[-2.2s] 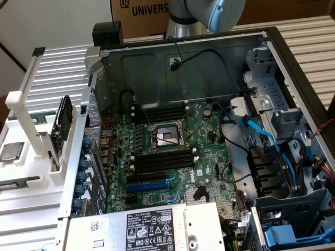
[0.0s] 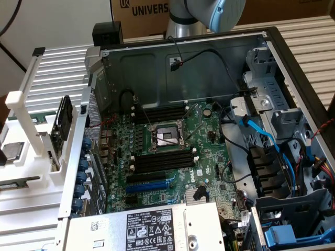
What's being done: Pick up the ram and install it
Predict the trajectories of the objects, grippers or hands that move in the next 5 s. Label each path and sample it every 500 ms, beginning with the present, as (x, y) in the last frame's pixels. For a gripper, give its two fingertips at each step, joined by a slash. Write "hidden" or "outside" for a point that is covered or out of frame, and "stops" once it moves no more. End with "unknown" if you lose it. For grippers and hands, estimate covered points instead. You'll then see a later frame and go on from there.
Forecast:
black robot gripper: (2, 165)/(5, 159) (2, 167)/(5, 161) (3, 169)/(6, 163) (4, 171)/(7, 164) (4, 172)/(7, 166) (5, 174)/(8, 167) (5, 176)/(8, 168) (5, 177)/(9, 169) (6, 179)/(9, 170) (6, 181)/(9, 172) (7, 183)/(10, 174)

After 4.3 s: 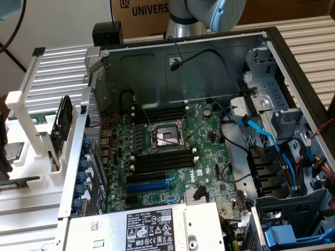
black robot gripper: (6, 180)/(9, 172) (6, 182)/(9, 174) (8, 183)/(11, 175) (9, 184)/(12, 175) (10, 185)/(13, 176) (12, 186)/(14, 177) (13, 187)/(15, 178) (13, 187)/(16, 178) (14, 187)/(16, 178) (14, 187)/(16, 179) (14, 185)/(15, 181)

